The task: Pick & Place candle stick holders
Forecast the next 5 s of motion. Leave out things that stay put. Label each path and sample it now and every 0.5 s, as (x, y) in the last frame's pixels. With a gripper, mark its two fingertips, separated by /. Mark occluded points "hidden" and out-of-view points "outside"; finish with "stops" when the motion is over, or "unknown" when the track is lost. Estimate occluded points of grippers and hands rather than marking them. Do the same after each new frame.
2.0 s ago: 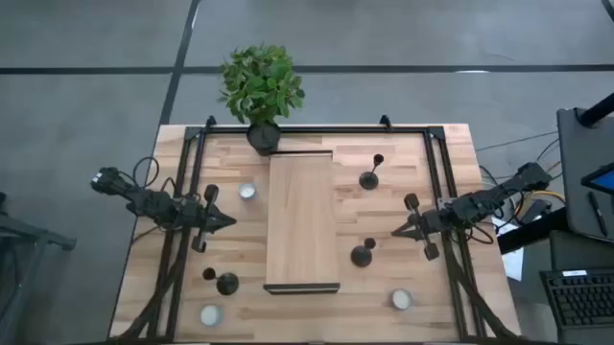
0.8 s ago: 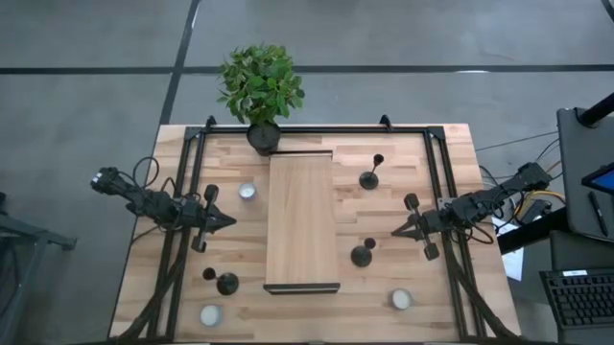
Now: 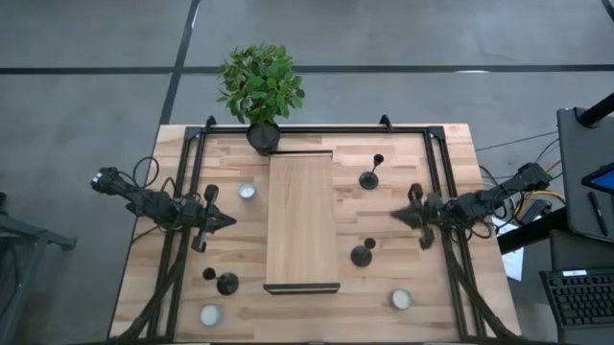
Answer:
robot's right gripper: (390, 212)/(390, 212) (387, 189)/(392, 181) (383, 179)/(392, 170) (373, 174)/(382, 166) (370, 171)/(379, 164) (371, 169)/(375, 165) (370, 166)/(370, 166) (372, 177)/(372, 177) (371, 172)/(378, 165) (369, 165)/(376, 160) (370, 164)/(370, 164)

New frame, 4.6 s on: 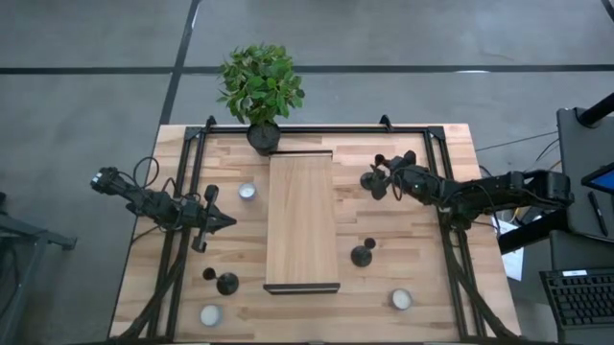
black candlestick holder: (372, 173) (368, 170) (359, 167) (331, 168) (303, 169) (290, 164) (287, 159) stops
robot's right gripper: (370, 165)/(375, 160) (369, 163)/(369, 162) (360, 157)/(360, 156) (334, 160)/(334, 160) (297, 161)/(297, 161) (284, 154)/(284, 154) (280, 148)/(280, 148) (280, 150)/(281, 150) (280, 154)/(281, 149) (292, 163)/(292, 151) (324, 179)/(323, 165)

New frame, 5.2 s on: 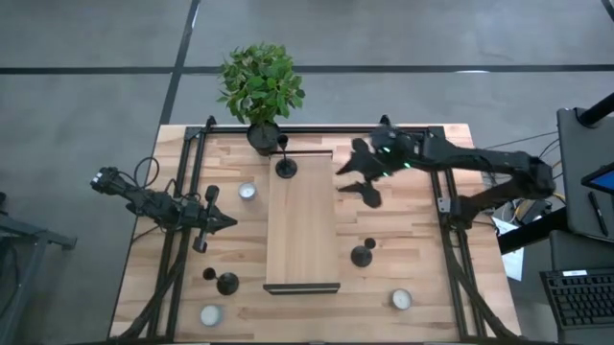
black candlestick holder: (364, 252) (364, 252) (364, 252) (364, 252) (364, 252) (364, 252) (364, 252) (364, 252) (364, 253) (364, 242) (364, 229)
robot's right gripper: (339, 191)/(337, 176) (373, 227)/(368, 213) (378, 240)/(374, 227) (376, 248)/(372, 235) (372, 255)/(368, 242) (366, 254)/(362, 241) (365, 253)/(362, 243) (364, 250)/(363, 246) (363, 248)/(363, 247) (363, 246)/(362, 245) (364, 232)/(364, 231)

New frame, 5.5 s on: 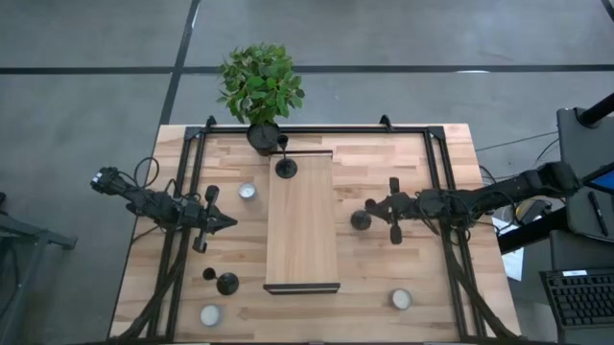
black candlestick holder: (364, 216) (364, 191) (362, 176) (356, 170) (354, 159) (353, 156) (342, 158) (328, 158) (319, 158) stops
robot's right gripper: (364, 210)/(364, 210) (364, 185)/(364, 184) (361, 168)/(361, 167) (356, 164)/(356, 163) (355, 152)/(355, 151) (354, 149)/(354, 148) (344, 152)/(344, 151) (322, 152)/(322, 151) (316, 150)/(316, 149) stops

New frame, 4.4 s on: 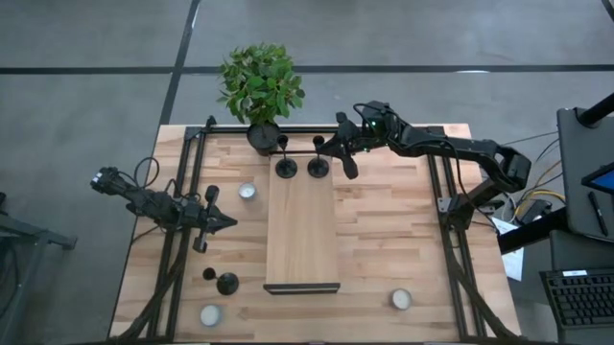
robot's right gripper: (317, 151)/(317, 151) (317, 153)/(317, 150) (319, 154)/(318, 145) (335, 162)/(334, 149) (352, 193)/(347, 181) (370, 235)/(365, 223) (389, 265)/(386, 255) (402, 284)/(400, 274) (405, 294)/(404, 284) (404, 292)/(403, 287) (403, 291)/(403, 291)

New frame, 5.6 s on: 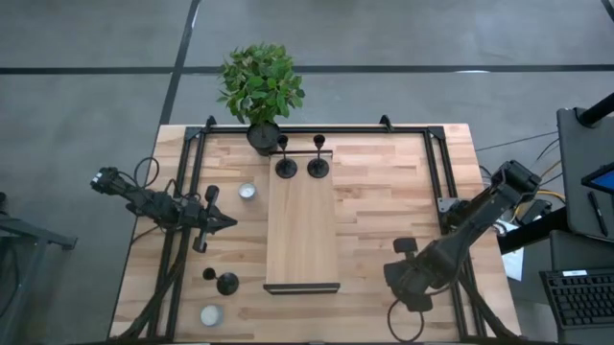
white candle in glass: hidden (377, 271) (350, 254) (329, 264) (325, 270) (325, 274) (325, 277) (326, 280) stops
robot's right gripper: (400, 280)/(400, 280) (374, 259)/(374, 258) (346, 245)/(346, 245) (327, 253)/(327, 253) (321, 260)/(321, 260) (324, 266)/(324, 266) (321, 267)/(321, 267) (322, 273)/(322, 273) (321, 274)/(321, 274) (323, 274)/(320, 269) (338, 267)/(337, 265)

